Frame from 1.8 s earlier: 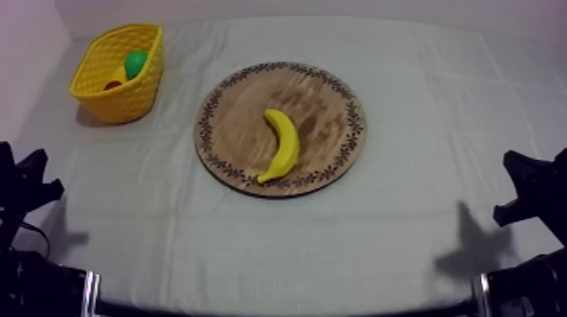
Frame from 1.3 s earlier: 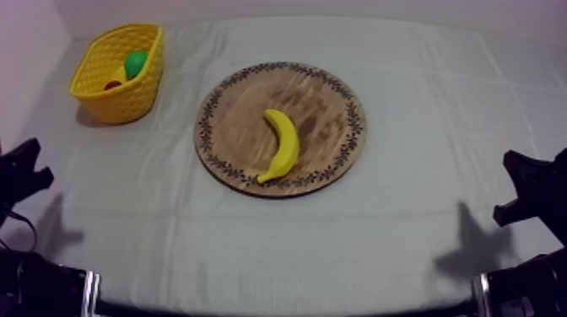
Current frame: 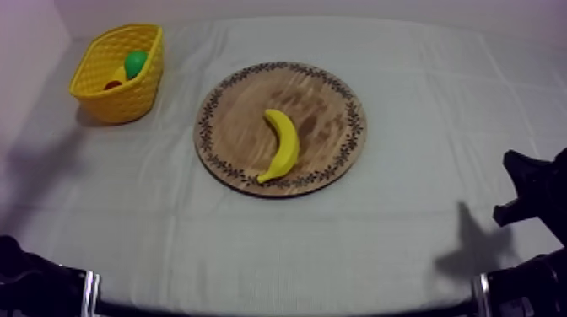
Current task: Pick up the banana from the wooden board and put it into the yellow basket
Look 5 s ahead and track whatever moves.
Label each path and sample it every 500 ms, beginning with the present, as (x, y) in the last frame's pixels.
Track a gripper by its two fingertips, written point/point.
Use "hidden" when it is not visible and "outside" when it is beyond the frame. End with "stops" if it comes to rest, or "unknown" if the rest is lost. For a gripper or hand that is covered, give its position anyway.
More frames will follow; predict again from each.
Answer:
yellow banana: (284, 146) (284, 146) (284, 146) (284, 146) (284, 146) (284, 146) (284, 146) (284, 146) (284, 146) (280, 139) (253, 113)
robot's left gripper: outside outside outside (261, 24)/(261, 24) (251, 47)/(291, 47) (230, 71)/(291, 73) (236, 111)/(292, 117) (251, 120)/(300, 123) (255, 127)/(299, 131) (270, 124)/(291, 127) (253, 97)/(273, 97)

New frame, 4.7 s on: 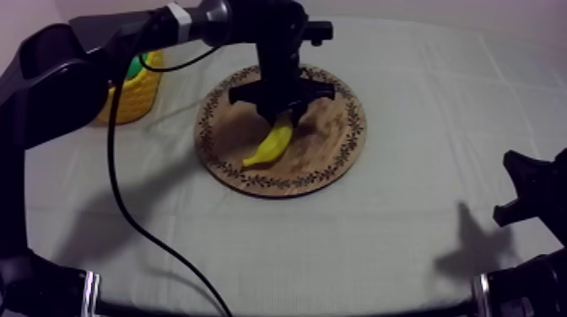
yellow banana: (276, 135) (237, 99) (145, 34) (103, 27) (108, 40) (117, 53) (120, 62) (118, 69) stops
robot's left gripper: (268, 116)/(287, 118) (232, 79)/(253, 78) (131, 8)/(153, 1) (92, 1)/outside (104, 28)/(121, 23) (114, 50)/(130, 45) (96, 33)/(130, 19) (77, 10)/outside outside outside outside

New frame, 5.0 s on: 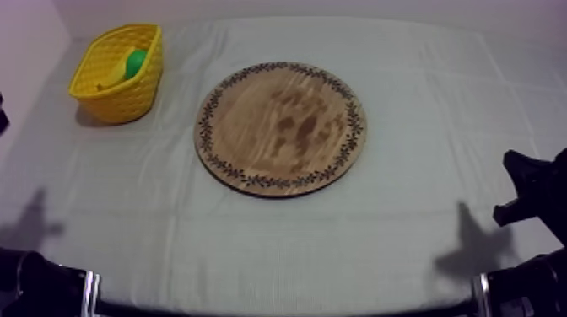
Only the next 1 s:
robot's left gripper: outside (34, 150)/(34, 150) (43, 159)/(43, 159)

